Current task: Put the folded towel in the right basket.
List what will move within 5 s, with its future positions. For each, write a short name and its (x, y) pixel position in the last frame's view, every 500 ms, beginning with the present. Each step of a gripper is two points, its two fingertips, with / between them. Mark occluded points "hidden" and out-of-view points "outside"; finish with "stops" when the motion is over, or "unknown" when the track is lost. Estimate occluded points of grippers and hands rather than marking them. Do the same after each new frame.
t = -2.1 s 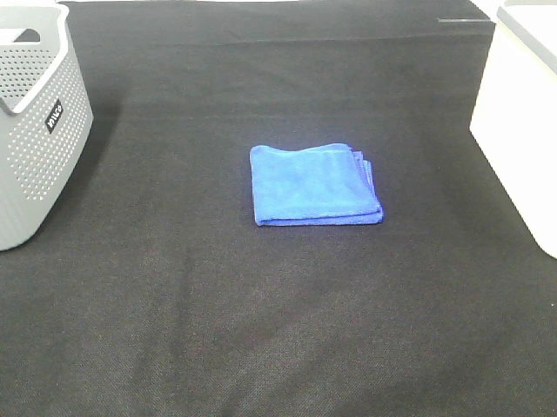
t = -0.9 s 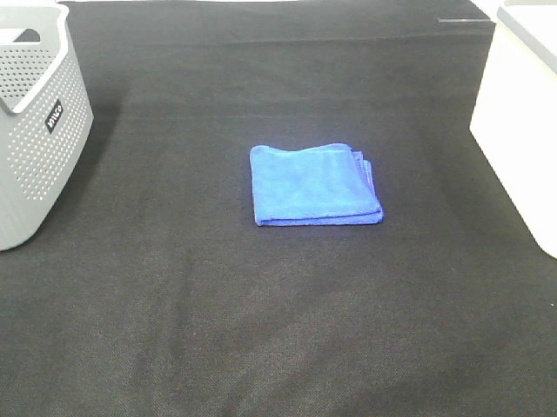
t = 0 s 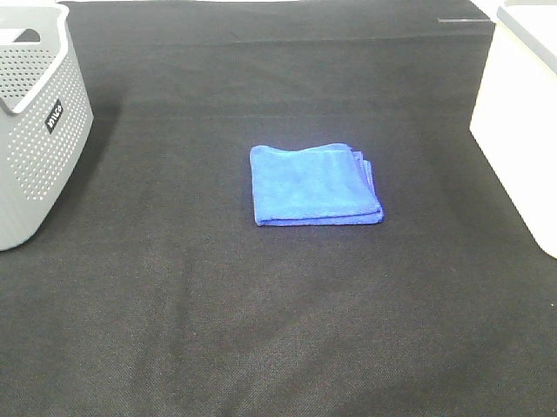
black robot gripper: outside outside outside outside outside outside outside outside outside (342, 142)/(397, 162) (354, 168)/(406, 188)

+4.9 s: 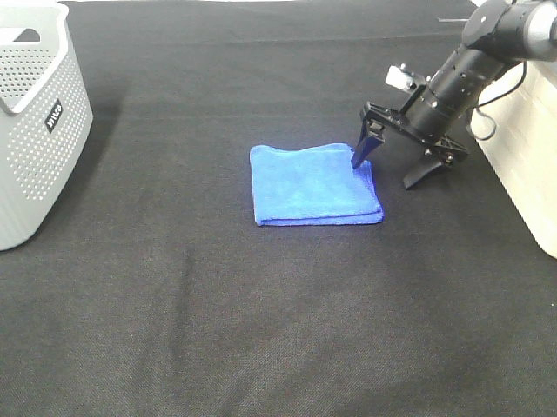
folded blue towel: (314, 185) (311, 185) (303, 184) (307, 166) (339, 111) (370, 55) hidden hidden hidden hidden hidden
black robot gripper: (354, 168)/(406, 188) (336, 169)/(388, 188) (286, 173)/(341, 188) (284, 181)/(315, 186) outside outside outside outside outside outside outside

